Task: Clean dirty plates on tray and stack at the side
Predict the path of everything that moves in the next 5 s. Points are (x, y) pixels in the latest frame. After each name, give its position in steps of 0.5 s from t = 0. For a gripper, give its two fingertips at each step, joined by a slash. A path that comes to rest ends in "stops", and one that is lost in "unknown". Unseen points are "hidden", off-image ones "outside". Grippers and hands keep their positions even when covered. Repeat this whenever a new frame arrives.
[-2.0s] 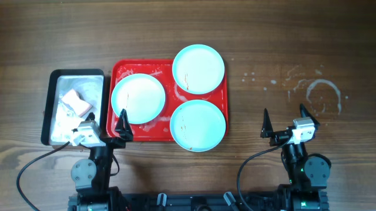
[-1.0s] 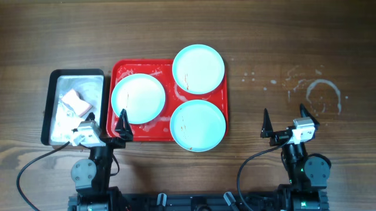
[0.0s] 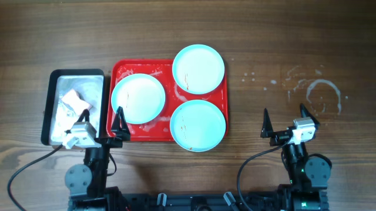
robot's left gripper: (87, 110)/(118, 108) (77, 102)/(110, 98) (73, 86)/(106, 78) (75, 82)/(108, 73) (66, 101)/(94, 81) (62, 98)/(85, 78) (67, 105)/(87, 89) (81, 102)/(82, 101) (74, 99)/(74, 99) (71, 97)/(71, 97) (71, 97)/(71, 97)
robot's right gripper: (266, 109)/(300, 104) (273, 107)/(311, 99) (260, 81)/(292, 65) (247, 55)/(268, 59) (194, 72)/(221, 71) (161, 84)/(186, 83) (162, 85)/(187, 83) (162, 86)/(188, 83) (162, 86)/(179, 84) (160, 95)/(174, 95) (159, 96)/(167, 96)

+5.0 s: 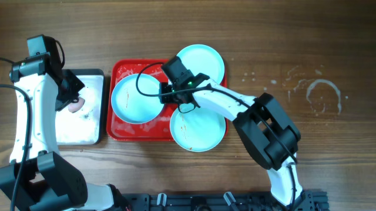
pink sponge: (74, 101) (78, 100) (108, 86) (124, 98) (127, 107) (129, 109) (129, 105) (130, 102) (133, 102) (138, 92) (137, 91)
robot's left gripper: (71, 97)/(71, 97) (75, 96)/(75, 96) (94, 77)/(94, 77) (124, 94)/(124, 94) (128, 104)/(128, 104) (131, 108)/(131, 108) (129, 103)/(129, 103) (127, 108)/(127, 108) (132, 122)/(132, 122) (145, 79)/(145, 79) (126, 101)/(126, 101)
robot's right gripper: (159, 96)/(167, 96) (160, 98)/(160, 98) (160, 98)/(160, 98) (162, 98)/(162, 98) (162, 98)/(162, 98) (164, 96)/(164, 96) (163, 97)/(163, 97) (162, 98)/(162, 98) (161, 99)/(161, 99) (168, 92)/(168, 92) (162, 98)/(162, 98)

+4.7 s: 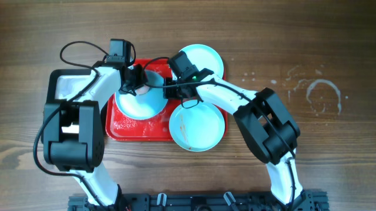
pink sponge: (141, 87) (134, 94) (128, 102) (122, 107) (133, 99) (136, 99) (135, 93) (146, 100) (131, 99) (134, 107) (132, 90)
light blue plate: (142, 94) (140, 97) (139, 100) (138, 102) (137, 100) (137, 98) (137, 97) (137, 102) (137, 105) (137, 106) (136, 100)
robot's left gripper: (140, 83)/(140, 83) (123, 100)/(124, 100) (134, 91)/(134, 91) (125, 106)/(125, 106) (144, 90)/(144, 90) (136, 109)/(136, 109) (138, 84)/(138, 84) (147, 96)/(147, 96) (130, 99)/(130, 99) (137, 107)/(137, 107) (131, 89)/(131, 89)

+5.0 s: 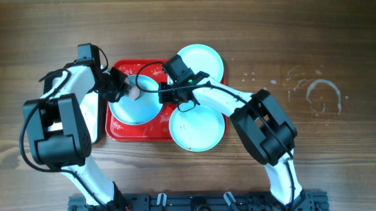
pink sponge: (132, 90) (133, 91) (135, 93) (137, 94) (139, 90) (141, 85) (140, 98) (142, 106) (128, 103) (132, 98) (140, 94)
light blue plate: (136, 100) (136, 101) (136, 102) (136, 104) (135, 103) (135, 102) (136, 103) (140, 105) (143, 102) (143, 100) (144, 99)
robot's left gripper: (131, 89)/(131, 89) (129, 94)/(129, 94) (119, 91)/(119, 91) (134, 91)/(134, 91) (125, 104)/(125, 104) (143, 81)/(143, 81) (140, 98)/(141, 98) (146, 101)/(146, 101) (123, 106)/(123, 106) (143, 84)/(143, 84) (146, 90)/(146, 90)
robot's right gripper: (161, 98)/(161, 98) (161, 98)/(161, 98) (161, 98)/(161, 98) (161, 98)/(161, 98) (161, 98)/(161, 98) (160, 99)/(160, 99) (160, 99)/(160, 99) (167, 100)/(167, 100) (167, 100)/(167, 100) (170, 98)/(170, 98) (170, 98)/(170, 98)

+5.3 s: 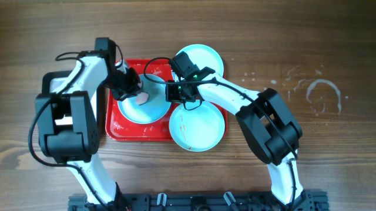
pink sponge: (140, 94) (137, 100) (148, 93) (149, 94) (132, 107) (142, 110) (158, 92) (137, 108) (137, 119) (151, 86) (131, 79)
light blue plate: (145, 98) (145, 98) (145, 98) (145, 98) (145, 99) (145, 98) (147, 95) (144, 102) (145, 104) (150, 88) (147, 94)
robot's left gripper: (141, 92)/(141, 92) (138, 104)/(138, 103) (142, 90)/(142, 90) (153, 88)/(153, 88) (136, 108)/(136, 108) (146, 109)/(146, 109) (158, 90)/(158, 90) (128, 103)/(128, 103) (140, 121)/(140, 121) (153, 83)/(153, 83) (130, 73)/(130, 73)
robot's right gripper: (170, 98)/(170, 98) (169, 97)/(170, 97) (170, 97)/(170, 97) (170, 97)/(170, 97) (169, 97)/(169, 97) (170, 96)/(170, 96) (171, 94)/(172, 94) (167, 98)/(167, 98) (168, 97)/(169, 97) (174, 92)/(175, 92) (172, 94)/(172, 94)

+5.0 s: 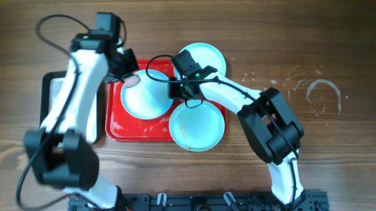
pink sponge: (131, 79) (110, 85) (110, 85) (103, 84) stops
light blue plate: (147, 94) (159, 90) (160, 66) (168, 53) (174, 46) (178, 45) (183, 43) (180, 49) (173, 60) (166, 72) (157, 74)
robot's left gripper: (130, 73)/(130, 73) (108, 78)/(108, 78) (108, 78)/(108, 78) (100, 78)/(100, 78) stops
robot's right gripper: (172, 94)/(172, 94) (186, 86)/(186, 86) (188, 73)/(188, 73) (194, 58)/(195, 58) (187, 54)/(187, 54) (203, 41)/(204, 41) (199, 44)/(199, 44) (199, 45)/(199, 45) (185, 53)/(185, 53) (175, 65)/(175, 65) (169, 77)/(169, 77)

